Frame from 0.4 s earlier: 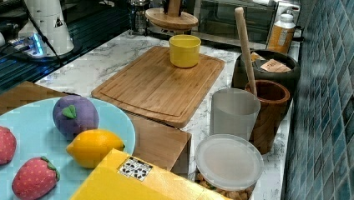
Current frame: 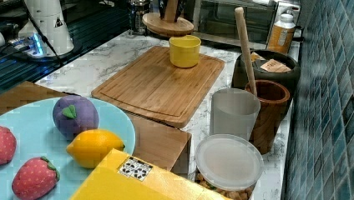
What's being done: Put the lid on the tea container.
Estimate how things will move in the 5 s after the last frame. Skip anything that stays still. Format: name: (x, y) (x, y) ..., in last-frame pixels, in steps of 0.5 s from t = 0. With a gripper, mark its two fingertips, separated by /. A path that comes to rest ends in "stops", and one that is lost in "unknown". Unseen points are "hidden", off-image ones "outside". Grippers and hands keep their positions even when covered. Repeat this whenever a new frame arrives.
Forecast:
round wooden lid with handle: (169, 22) (176, 26) (183, 30) (204, 27) (234, 18) (253, 18) (271, 19) (276, 25) (272, 34) (267, 43) (268, 48)
robot gripper: (162, 17)/(176, 20) (169, 22)/(184, 24) (176, 27)/(191, 29) (196, 23)/(211, 24) (223, 13)/(240, 13) (242, 14)/(259, 13) (261, 15)/(279, 14) (267, 21)/(284, 21) (263, 32)/(280, 31) (260, 42)/(276, 41) (260, 46)/(277, 45)

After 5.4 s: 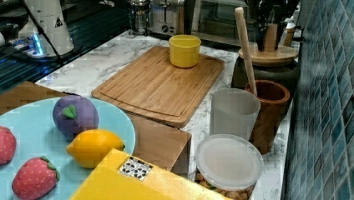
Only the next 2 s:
robot gripper: (261, 49)/(278, 48) (256, 45)/(279, 45) (250, 41)/(280, 42) stops

